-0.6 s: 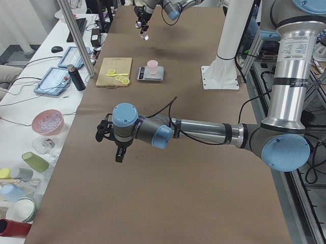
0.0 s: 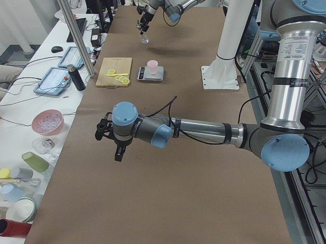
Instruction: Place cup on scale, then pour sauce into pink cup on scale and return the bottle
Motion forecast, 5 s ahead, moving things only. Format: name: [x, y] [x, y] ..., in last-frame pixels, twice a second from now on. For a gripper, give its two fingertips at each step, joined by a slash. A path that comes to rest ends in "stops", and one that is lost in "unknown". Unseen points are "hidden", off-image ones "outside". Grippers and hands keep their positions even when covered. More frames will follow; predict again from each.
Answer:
robot's right gripper: [141, 35]/[139, 31] [140, 37]/[138, 33] [139, 38]/[138, 34] [139, 38]/[137, 35] [139, 39]/[137, 35] [140, 39]/[138, 35] [140, 39]/[138, 35] [141, 39]/[138, 34] [144, 40]/[141, 35] [147, 41]/[144, 36] [155, 37]/[151, 32]

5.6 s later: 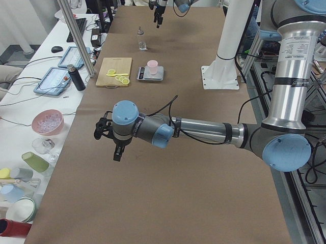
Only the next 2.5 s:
robot's left gripper: [119, 157]/[124, 140] [117, 162]/[123, 144] [117, 165]/[122, 147] [116, 164]/[122, 146] [116, 163]/[122, 145] [116, 162]/[122, 143]
robot's right gripper: [158, 28]/[155, 23] [149, 18]/[146, 13] [143, 15]/[141, 10] [143, 7]/[141, 3] outside outside

